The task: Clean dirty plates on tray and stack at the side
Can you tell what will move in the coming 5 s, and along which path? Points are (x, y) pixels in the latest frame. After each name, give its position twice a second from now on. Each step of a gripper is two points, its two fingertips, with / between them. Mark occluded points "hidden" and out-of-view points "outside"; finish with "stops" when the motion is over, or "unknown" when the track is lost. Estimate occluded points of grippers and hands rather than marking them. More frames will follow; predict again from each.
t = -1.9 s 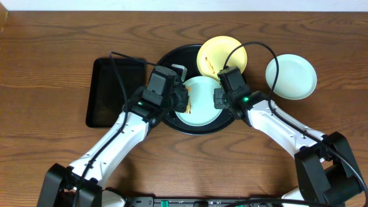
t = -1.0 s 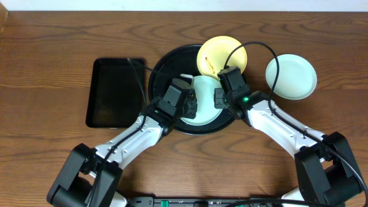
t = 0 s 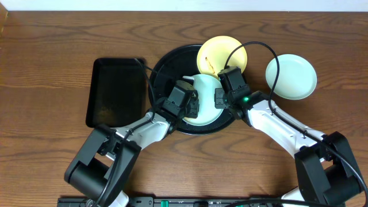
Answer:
yellow and green sponge: (191, 104) (191, 101) (191, 99) (190, 95) (188, 91) (186, 83) (186, 72) (187, 74) (188, 79) (189, 83) (187, 89)
robot's left gripper: (196, 101)/(198, 102) (194, 97)/(195, 97) (194, 93)/(195, 93) (193, 90)/(195, 90) (190, 84)/(191, 84) (188, 75)/(189, 75) (188, 62)/(189, 62) (189, 67)/(191, 67) (190, 72)/(191, 72) (193, 77)/(194, 77) (191, 81)/(192, 82)

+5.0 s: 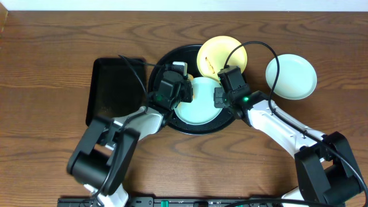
light green plate: (198, 101) (198, 101) (198, 90) (198, 66) (191, 58) (194, 78) (196, 98) (197, 106) stops
yellow and green sponge: (187, 89) (187, 80) (161, 73) (124, 89) (131, 93) (151, 93) (172, 94) (181, 96) (184, 99) (186, 101) (185, 98)
robot's left gripper: (191, 81)/(192, 82) (190, 74)/(192, 74) (158, 62)/(159, 62) (119, 83)/(120, 83) (126, 84)/(127, 83) (154, 76)/(155, 76) (177, 84)/(179, 84) (184, 90)/(186, 90) (185, 94)/(187, 94) (191, 101)/(192, 101) (188, 93)/(189, 93)
robot's right gripper: (223, 93)/(223, 93) (223, 93)/(223, 93) (222, 79)/(222, 79) (213, 50)/(213, 50) (207, 52)/(207, 52) (211, 84)/(211, 84) (221, 90)/(221, 90) (220, 94)/(220, 94) stops

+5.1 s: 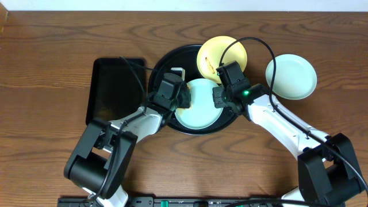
light green plate: (198, 103) (198, 102) (197, 101) (201, 91) (196, 71) (190, 57) (197, 66) (202, 90) (201, 98) (199, 100) (198, 102)
yellow and green sponge: (185, 97) (183, 87) (173, 70) (156, 71) (142, 83) (139, 90) (142, 91) (136, 91) (131, 92) (126, 95) (123, 96)
robot's left gripper: (188, 90)/(190, 91) (185, 80)/(187, 80) (170, 57)/(171, 57) (155, 61)/(157, 60) (133, 77)/(134, 77) (140, 84)/(141, 84) (145, 86)/(146, 85) (134, 83)/(135, 82) (135, 84)/(137, 84) (116, 90)/(129, 88) (112, 94)/(127, 92)
robot's right gripper: (222, 94)/(222, 94) (222, 93)/(222, 93) (222, 93)/(222, 93) (224, 88)/(224, 88) (221, 58)/(221, 58) (210, 53)/(210, 53) (212, 61)/(212, 61) (227, 71)/(227, 71) (221, 86)/(221, 86) stops

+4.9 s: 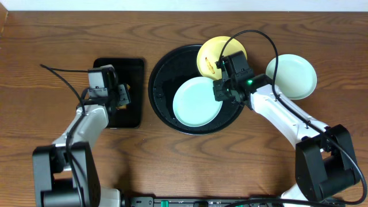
light green plate: (198, 102) (198, 102) (198, 102) (197, 101) (197, 101) (197, 101) (197, 101) (197, 101) (198, 97) (199, 93) (196, 75)
yellow and green sponge: (123, 97) (121, 94) (119, 86) (118, 77) (134, 74) (167, 76) (180, 80) (186, 80) (182, 75) (177, 69) (146, 73)
robot's left gripper: (111, 91)/(126, 88) (117, 95)/(122, 94) (117, 79)/(118, 79) (120, 77)/(121, 76) (118, 68)/(119, 68) (169, 77)/(171, 77) (183, 84)/(185, 84) (188, 82)/(192, 83) (189, 79)/(193, 80) (188, 77)/(189, 77) (136, 71)/(137, 71)
robot's right gripper: (220, 88)/(220, 88) (220, 88)/(220, 88) (220, 90)/(220, 90) (220, 90)/(220, 90) (220, 90)/(220, 90) (220, 90)/(220, 90) (220, 90)/(220, 90) (220, 90)/(220, 90) (220, 90)/(220, 90) (218, 82)/(218, 82) (220, 63)/(220, 63)

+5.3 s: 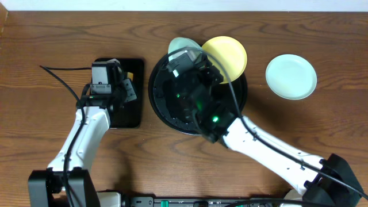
light green plate: (187, 58) (193, 48) (194, 55) (214, 59) (272, 70) (295, 75) stops
yellow plate: (222, 60) (222, 60) (222, 60) (222, 60) (222, 60) (222, 60) (222, 60) (222, 60) (218, 64) (211, 72) (204, 80)
yellow and green sponge: (128, 86) (125, 94) (125, 94) (125, 94) (125, 94) (125, 94) (125, 95) (125, 95) (126, 90) (129, 83) (131, 75)
robot's left gripper: (129, 86)/(130, 85) (125, 93)/(126, 93) (123, 94)/(125, 93) (123, 94)/(125, 94) (123, 94)/(125, 93) (123, 94)/(125, 93) (123, 94)/(125, 93) (123, 94)/(125, 94) (123, 95)/(125, 95) (123, 95)/(125, 95) (128, 82)/(130, 82)
robot's right gripper: (204, 53)/(204, 53) (207, 49)/(207, 49) (208, 54)/(208, 54) (243, 46)/(243, 46) (326, 58)/(326, 58) (301, 64)/(316, 70) (254, 30)/(278, 23) (238, 45)/(252, 40) (242, 55)/(244, 54) (249, 51)/(249, 51) (233, 70)/(233, 70)

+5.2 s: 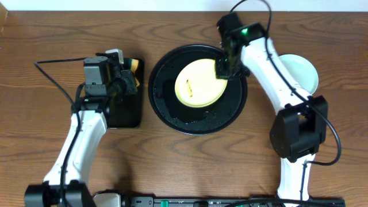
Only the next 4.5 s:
yellow plate: (201, 83) (200, 93) stops
yellow and green sponge: (132, 72) (169, 83) (178, 89) (188, 95) (191, 98) (193, 95) (191, 95) (191, 91) (191, 84) (191, 77)
robot's left gripper: (133, 72)/(135, 72) (171, 84)/(172, 84) (184, 92)/(185, 92) (192, 95)/(193, 96) (193, 100)/(194, 100) (194, 98)/(195, 98) (192, 96)/(193, 96) (193, 89)/(194, 90) (193, 80)/(194, 81) (188, 55)/(189, 55)
robot's right gripper: (226, 79)/(226, 79) (223, 93)/(223, 93) (222, 94)/(225, 94) (223, 93)/(223, 93) stops

